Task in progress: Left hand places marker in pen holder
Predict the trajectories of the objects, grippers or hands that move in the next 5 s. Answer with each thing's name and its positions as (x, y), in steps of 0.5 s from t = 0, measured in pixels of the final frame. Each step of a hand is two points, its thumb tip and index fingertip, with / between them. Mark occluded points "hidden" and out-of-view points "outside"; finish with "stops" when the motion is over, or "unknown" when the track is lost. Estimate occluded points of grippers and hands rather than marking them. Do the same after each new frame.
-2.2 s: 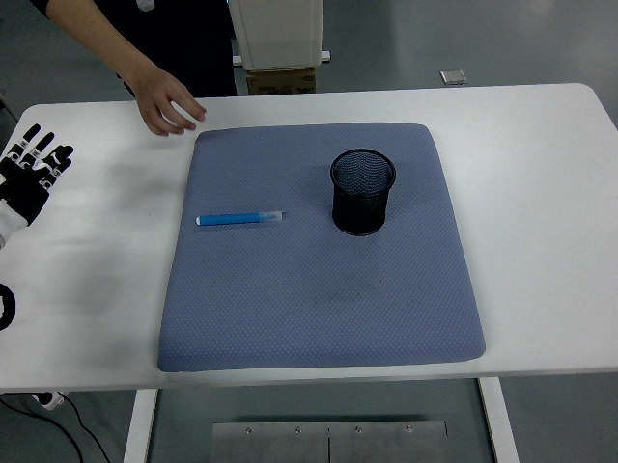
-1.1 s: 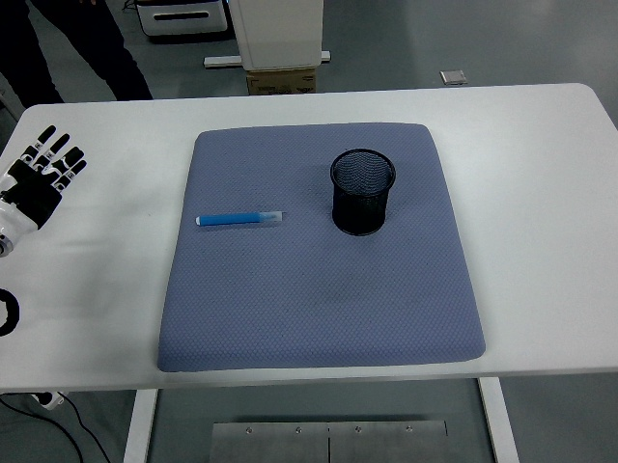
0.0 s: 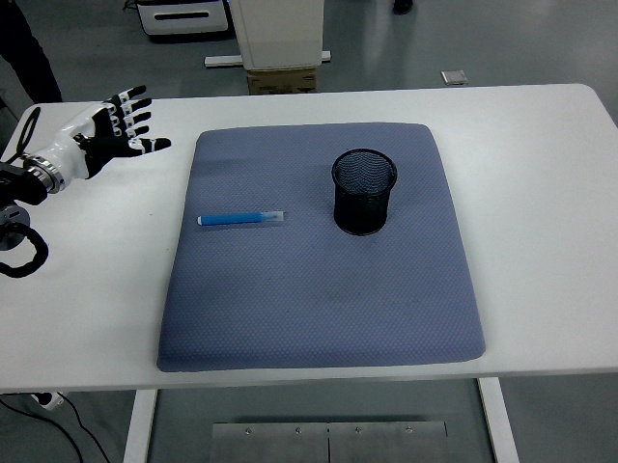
black and white robot hand: (170, 144)/(145, 89) (187, 204)/(196, 136) (210, 223)/(239, 155) (218, 246)/(268, 185) (215, 242)/(269, 186) (215, 248)/(273, 197) (219, 251)/(273, 205) (234, 244)/(273, 217) (247, 237)/(271, 228) stops
human hand on the left: outside (14, 27)/(9, 30) (33, 41)/(35, 47) (45, 51)/(45, 58) (49, 57)/(49, 68) (59, 71)/(56, 84) outside outside outside outside outside

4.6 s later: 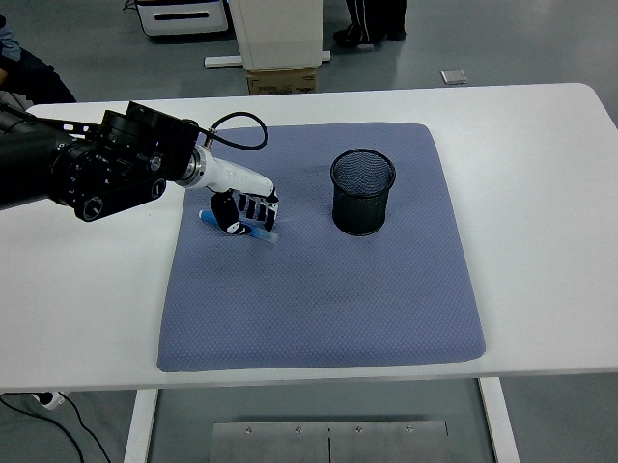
blue marker with translucent cap: (238, 227) (239, 227) (239, 227) (241, 225) (246, 217) (258, 199) (291, 172) (338, 149) (374, 137) (400, 132) (392, 137)
black and white robot hand: (249, 231)/(269, 229) (247, 234)/(271, 229) (247, 236)/(271, 230) (247, 236)/(268, 231) (251, 228)/(267, 226) (262, 210)/(280, 208) (296, 182)/(313, 179) (343, 158)/(361, 151) (382, 142)/(400, 131) (403, 134)/(422, 116) (392, 134)/(412, 107)

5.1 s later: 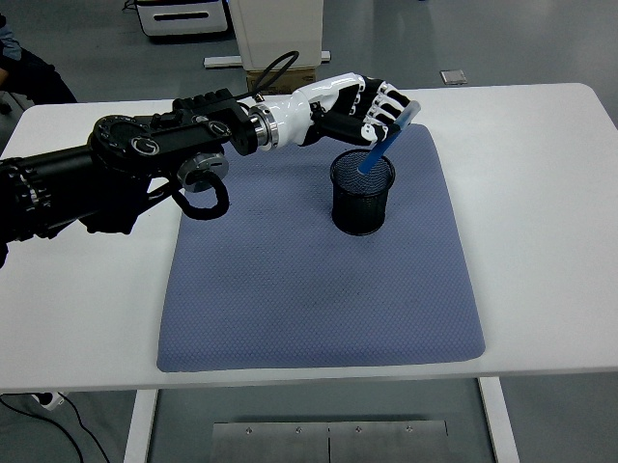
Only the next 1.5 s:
blue marker with translucent cap: (389, 138) (374, 168) (365, 187) (365, 187)
black and white robot hand: (388, 134)/(409, 106) (303, 95)/(302, 41) (208, 87)/(188, 25) (140, 112)/(113, 66)

